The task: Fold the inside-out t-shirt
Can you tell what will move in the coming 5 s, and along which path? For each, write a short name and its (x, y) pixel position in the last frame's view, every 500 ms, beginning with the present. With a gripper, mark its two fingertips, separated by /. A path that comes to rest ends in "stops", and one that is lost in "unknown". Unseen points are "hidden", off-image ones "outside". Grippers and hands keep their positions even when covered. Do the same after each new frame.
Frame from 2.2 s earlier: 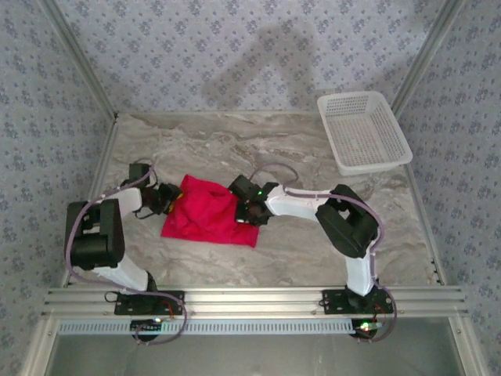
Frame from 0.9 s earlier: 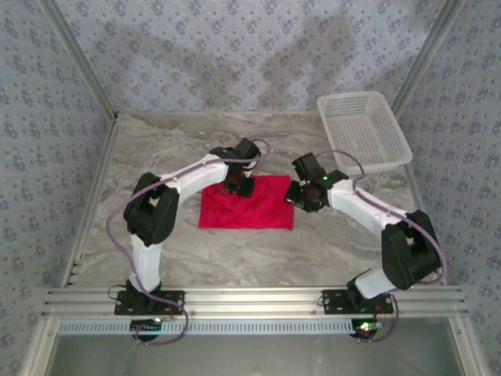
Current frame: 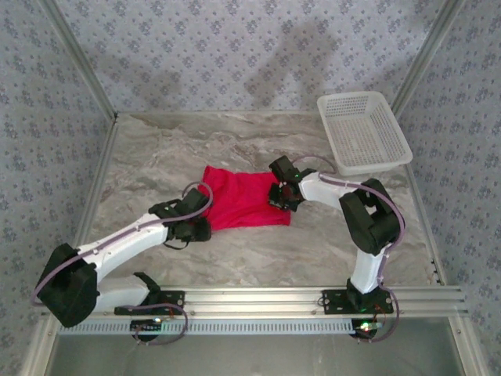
red t-shirt: (243, 200) (242, 201) (243, 202) (245, 203) (249, 204) (252, 205) (256, 206) (257, 209) (257, 211) stops
robot's left gripper: (196, 233)/(205, 232) (230, 179)/(238, 177) (219, 192)/(224, 190) (203, 175)/(209, 173) (229, 210)/(235, 209) (221, 171)/(238, 170) (192, 182)/(214, 175) (208, 194)/(220, 187) (222, 185)/(232, 179) (212, 186)/(228, 180) (217, 188)/(231, 183)
robot's right gripper: (273, 204)/(277, 205) (273, 191)/(276, 193) (278, 198)/(279, 199) (278, 194)/(283, 196) (283, 203)/(287, 204) (272, 205)/(289, 209) (258, 170)/(276, 171) (267, 179)/(272, 179) stops

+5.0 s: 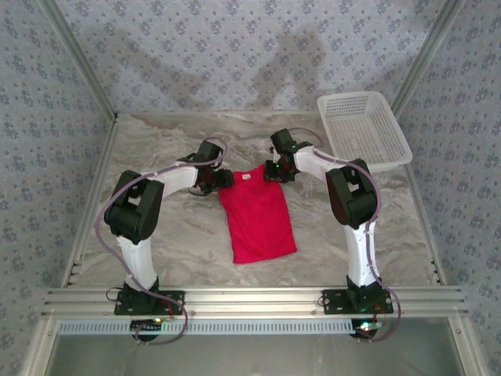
red t-shirt: (258, 215) (259, 215) (263, 212) (267, 196) (261, 124) (258, 189) (261, 198) (263, 211) stops
robot's left gripper: (218, 188)/(231, 183) (229, 184)/(231, 183) (242, 181)/(242, 181) (240, 160)/(240, 160) (235, 100)/(235, 100) (238, 193)/(238, 193) (240, 199)/(240, 199) (243, 218)/(243, 218) (239, 227)/(239, 227) stops
robot's right gripper: (267, 179)/(273, 180) (269, 178)/(275, 179) (272, 175)/(273, 175) (275, 156)/(276, 156) (280, 100)/(281, 101) (277, 198)/(278, 198) (277, 197)/(278, 197) (280, 220)/(287, 221) (284, 202)/(297, 204) (266, 207)/(277, 208) (264, 201)/(264, 201)

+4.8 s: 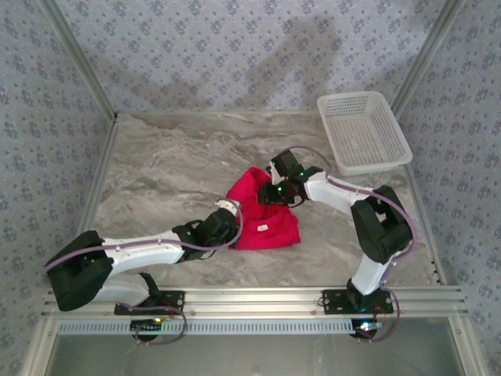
red t-shirt: (262, 214) (263, 214) (264, 217) (264, 217) (264, 217) (264, 217) (264, 217) (263, 184) (263, 151) (260, 147) (253, 190)
robot's left gripper: (238, 226)/(238, 226) (236, 222)/(236, 222) (237, 220)/(237, 220) (237, 220)/(237, 220) (236, 220)/(236, 220) (236, 220)/(236, 220) (237, 220)/(237, 220) (236, 220)/(236, 220) (235, 133)/(235, 133) (239, 186)/(239, 186) (228, 198)/(228, 198)
robot's right gripper: (260, 200)/(268, 201) (271, 201)/(271, 201) (281, 230)/(291, 233) (279, 235)/(303, 238) (281, 225)/(299, 237) (294, 225)/(303, 251) (283, 216)/(292, 243) (282, 222)/(282, 222) (280, 107)/(280, 107) (274, 182)/(274, 182) (275, 184)/(275, 184)

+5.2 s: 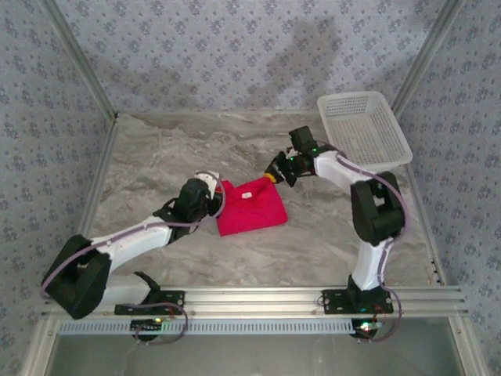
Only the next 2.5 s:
red t-shirt: (250, 207) (247, 202) (248, 202) (244, 187) (241, 173) (238, 162)
robot's left gripper: (221, 194)/(221, 194) (213, 183)/(226, 184) (223, 202)/(233, 201) (218, 167)/(228, 164) (176, 158)/(203, 157) (134, 200)/(159, 192)
robot's right gripper: (266, 176)/(266, 176) (265, 167)/(274, 177) (256, 200)/(262, 205) (248, 168)/(253, 173) (282, 142)/(306, 146) (334, 195)/(361, 196)

